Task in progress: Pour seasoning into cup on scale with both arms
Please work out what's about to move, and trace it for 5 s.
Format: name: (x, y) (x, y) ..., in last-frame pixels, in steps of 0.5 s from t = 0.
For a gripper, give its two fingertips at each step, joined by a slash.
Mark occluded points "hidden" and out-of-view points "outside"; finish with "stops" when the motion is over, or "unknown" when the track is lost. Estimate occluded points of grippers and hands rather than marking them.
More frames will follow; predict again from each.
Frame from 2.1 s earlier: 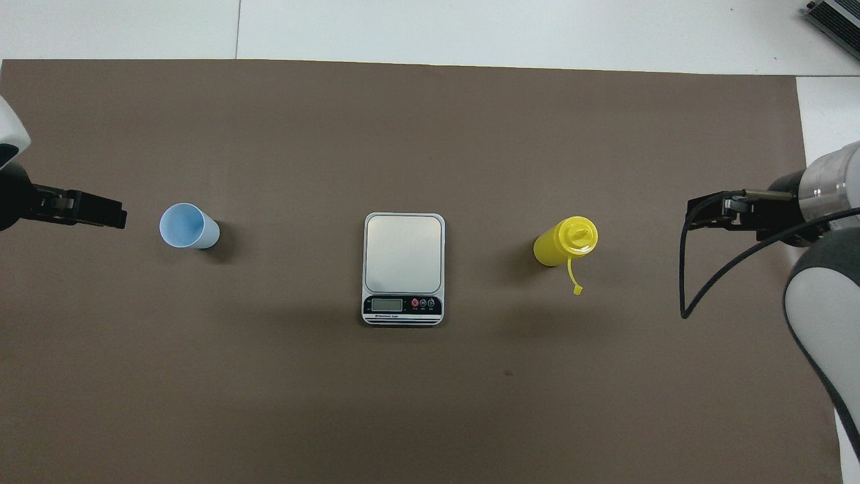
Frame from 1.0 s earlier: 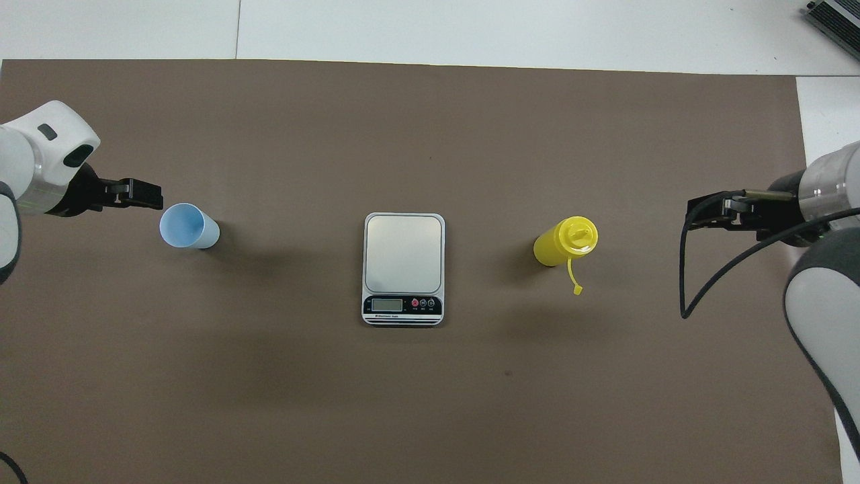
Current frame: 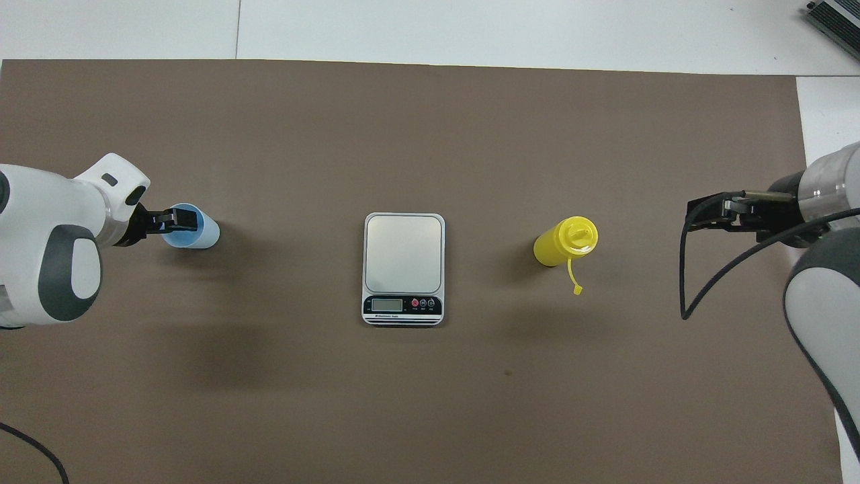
blue plastic cup: (189, 226) (194, 220) (215, 210) (313, 216) (394, 242) (403, 243) (403, 241) (400, 233) stops
robot's left gripper: (189, 223)/(142, 231) (181, 233)/(174, 234) (194, 207)/(192, 207) (297, 216)/(295, 216) (377, 242)/(375, 242) (383, 242)/(381, 243) (384, 238)/(383, 238) (395, 235)/(366, 238) (324, 198)/(268, 203) (232, 201)/(169, 199) (135, 213)/(62, 205)
robot's right gripper: (757, 233)/(690, 223) (757, 237)/(690, 228) (758, 239)/(691, 229) (758, 239)/(691, 229) (758, 239)/(691, 229) (759, 238)/(691, 228) (761, 234)/(693, 223) (762, 244)/(697, 218) (706, 246)/(666, 194) (653, 235)/(629, 184) (615, 244)/(597, 198)

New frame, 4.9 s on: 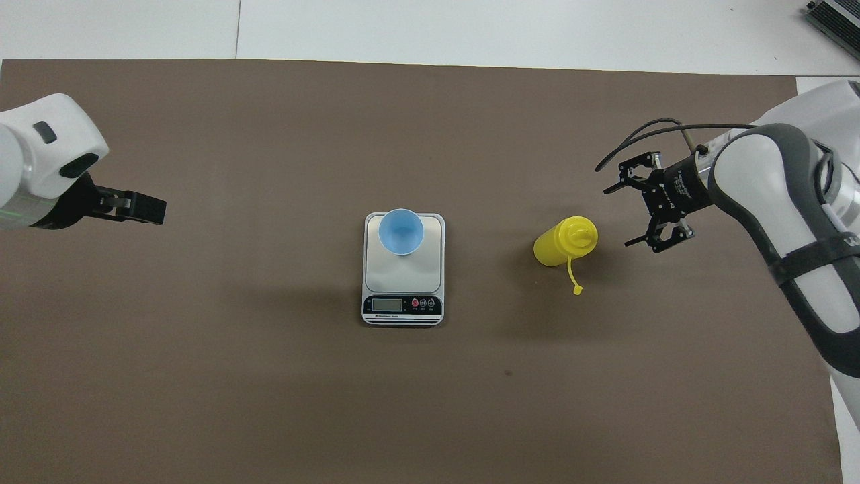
yellow squeeze bottle: (564, 242) (564, 242) (564, 242) (552, 205) (515, 187) (498, 181) (501, 150) (488, 130) (479, 120) (462, 134) (460, 138)
robot's left gripper: (155, 213)/(85, 206) (103, 210)/(24, 203) (125, 219)/(51, 213) (118, 224)/(45, 219) stops
robot's right gripper: (628, 241)/(608, 194) (590, 256)/(574, 211) (568, 266)/(553, 224) (549, 227)/(545, 193) (513, 191)/(512, 162) (510, 187)/(501, 158) (512, 159)/(496, 133) (500, 143)/(479, 121) (484, 129)/(461, 109) (466, 147)/(441, 128) (467, 150)/(440, 134)

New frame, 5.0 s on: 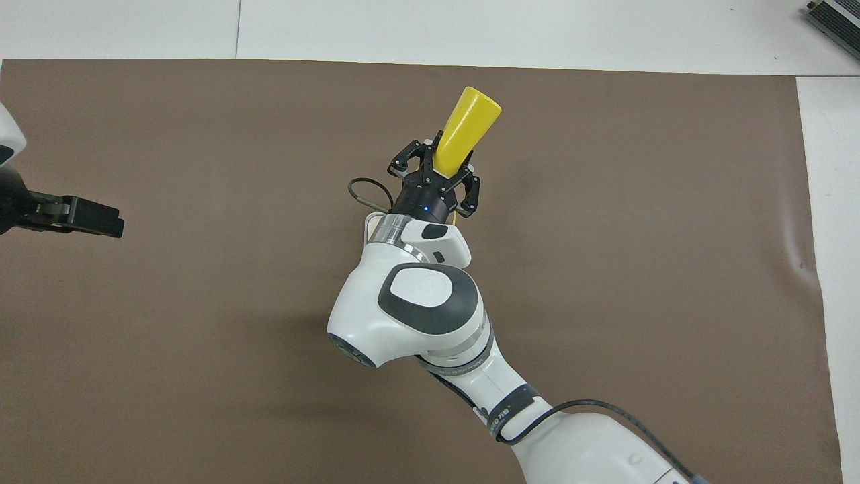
yellow squeeze bottle: (460, 138) (464, 133) (489, 136) (480, 158) (496, 165) (534, 194) (593, 239) (634, 269) (639, 277) stops
robot's right gripper: (466, 150)/(440, 134) (468, 145)/(442, 128) (495, 149)/(478, 122) (485, 182)/(485, 151) (493, 188)/(500, 159) (534, 210)/(538, 183) (589, 253)/(582, 225) (640, 286)/(627, 259) (654, 296)/(629, 249) (708, 282)/(669, 240) (725, 265)/(665, 241)

